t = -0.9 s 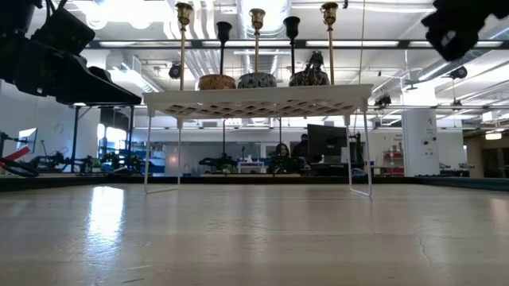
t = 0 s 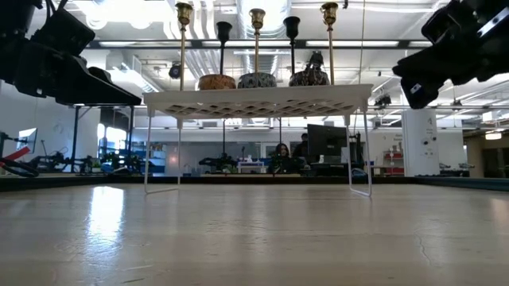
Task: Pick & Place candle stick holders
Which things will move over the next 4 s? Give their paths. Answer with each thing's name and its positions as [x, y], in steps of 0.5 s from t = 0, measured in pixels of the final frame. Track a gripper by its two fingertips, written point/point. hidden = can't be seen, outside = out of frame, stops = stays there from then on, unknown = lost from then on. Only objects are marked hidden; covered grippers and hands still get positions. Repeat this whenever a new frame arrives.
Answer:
robot's right gripper: [398, 64]/[395, 68] [400, 63]/[397, 65] [386, 66]/[384, 65] [396, 90]/[394, 89] [400, 69]/[398, 68] stops

